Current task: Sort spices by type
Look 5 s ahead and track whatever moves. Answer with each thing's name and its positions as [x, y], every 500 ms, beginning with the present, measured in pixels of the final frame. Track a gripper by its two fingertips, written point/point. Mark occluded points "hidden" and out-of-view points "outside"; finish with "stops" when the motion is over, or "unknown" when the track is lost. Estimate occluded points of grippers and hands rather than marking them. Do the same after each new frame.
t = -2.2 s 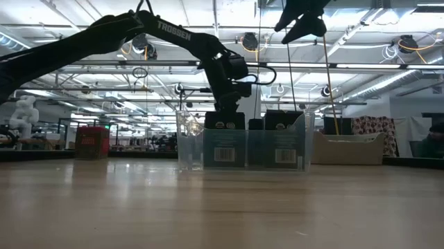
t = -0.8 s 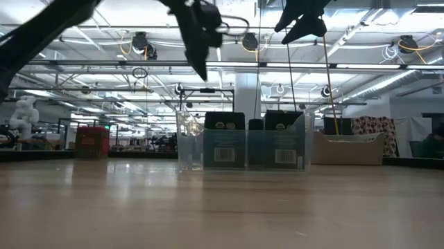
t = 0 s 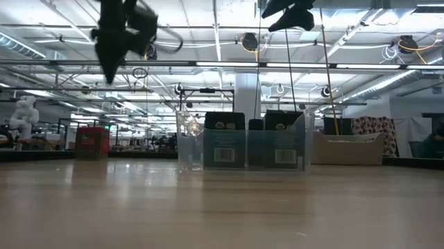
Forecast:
red spice tin: [92, 143] [92, 143] [92, 143] [92, 143] [92, 143] [104, 131] [136, 105] [195, 90] [227, 106] [232, 118] [229, 122]
robot's left gripper: [109, 83]/[109, 83] [93, 107]/[87, 105] [98, 122]/[84, 121] [99, 130]/[85, 133] [96, 133]/[81, 135] [93, 132]/[84, 134] [132, 97]/[129, 99] [189, 83]/[188, 85] [225, 98]/[227, 99] [229, 112]/[231, 114] [223, 115]/[226, 117]
robot's right gripper: [262, 18]/[268, 30] [262, 17]/[268, 29] [268, 25]/[274, 36] [266, 23]/[272, 33] [266, 23]/[272, 33] [266, 22]/[272, 33] [266, 22]/[272, 33] [265, 20]/[271, 32] [271, 25]/[277, 37] stops

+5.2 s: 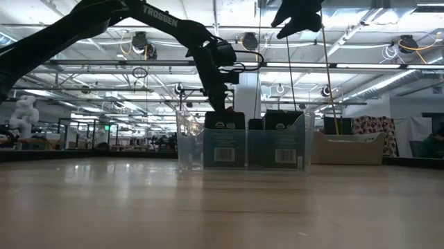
robot's left gripper: [222, 116]/[224, 117] [220, 121]/[222, 123] stops

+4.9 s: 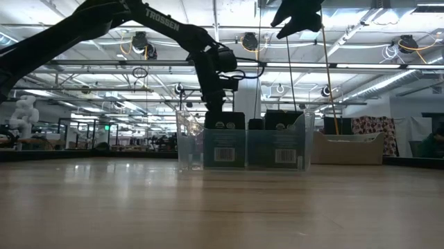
red spice tin: hidden hidden [225, 125] [225, 124] [226, 123] [228, 122] [230, 121] [232, 120] [235, 120] [235, 118] [237, 124]
robot's left gripper: [219, 122]/[221, 124] [217, 122]/[219, 124] [218, 119]/[219, 121] [221, 115]/[222, 117] [221, 115]/[222, 117] [222, 114]/[222, 117] [228, 112]/[228, 115] [232, 111]/[230, 114] [235, 109]/[234, 112] [233, 106]/[234, 108] [231, 105]/[232, 107]
robot's right gripper: [271, 27]/[277, 37] [270, 29]/[276, 39] [257, 59]/[263, 66] [247, 96]/[252, 101] [234, 108]/[239, 110] [231, 109]/[235, 112] [231, 109]/[235, 110] [234, 112]/[238, 112] [235, 113]/[238, 113] [239, 116]/[242, 116] [238, 115]/[241, 115]

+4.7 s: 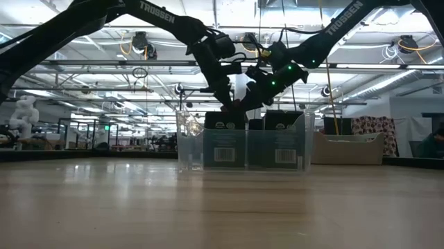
red spice tin: [234, 116] [237, 126] [238, 126] [239, 122] [239, 110] [239, 100] [231, 94] [222, 84] [218, 81] stops
robot's left gripper: [232, 105]/[232, 107] [233, 98]/[234, 100] [234, 100]/[237, 100] [222, 69]/[226, 64] [209, 64]/[212, 54] [191, 68]/[194, 59] [193, 72]/[195, 61] [203, 65]/[204, 52] [209, 56]/[209, 45] [210, 60]/[213, 49] [213, 61]/[216, 50]
robot's right gripper: [239, 116]/[242, 116] [243, 123]/[246, 123] [241, 119]/[244, 119] [241, 115]/[244, 116] [238, 102]/[241, 103] [239, 94]/[242, 96] [231, 89]/[234, 92] [222, 74]/[225, 78] [218, 72]/[220, 76] stops

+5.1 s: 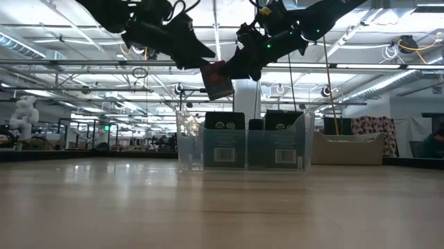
red spice tin: [217, 80] [216, 79] [216, 79] [216, 80] [216, 80] [216, 80] [216, 81] [216, 81] [216, 82] [192, 140] [162, 144]
robot's left gripper: [212, 65]/[215, 55] [217, 67]/[217, 55] [214, 72]/[215, 61] [214, 72]/[215, 63] [213, 73]/[214, 67] [213, 73]/[214, 68] [212, 74]/[214, 68] [212, 74]/[214, 69] [211, 74]/[214, 70] [209, 73]/[212, 69] [194, 93]/[199, 87]
robot's right gripper: [218, 72]/[220, 76] [216, 70]/[218, 74] [217, 71]/[219, 75] [217, 72]/[219, 76] [217, 72]/[219, 76] [217, 72]/[219, 76] [217, 72]/[219, 76] [217, 72]/[219, 76] [216, 66]/[220, 74] [229, 67]/[234, 75] [255, 64]/[262, 73]

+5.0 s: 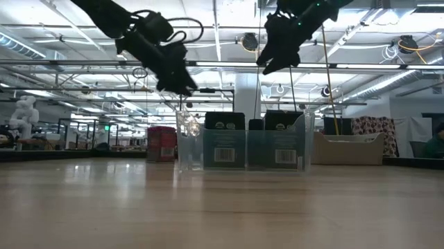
red spice tin: [162, 144] [162, 144] [162, 144] [162, 144] [162, 144] [162, 144] [165, 144] [167, 144] [171, 145] stops
robot's left gripper: [194, 93]/[199, 87] [175, 84]/[178, 79] [175, 90]/[163, 91] [174, 117]/[156, 119] [174, 120]/[157, 121] [172, 125]/[154, 127] [174, 131]/[156, 134] [175, 127]/[159, 129] [178, 125]/[163, 127] [179, 124]/[167, 127] [187, 122]/[180, 125]
robot's right gripper: [255, 64]/[262, 73] [249, 55]/[255, 65] [246, 43]/[252, 58] [249, 42]/[255, 58] [250, 42]/[255, 58] [251, 42]/[255, 58] [250, 42]/[254, 57] [249, 41]/[253, 56] [250, 43]/[253, 58] stops

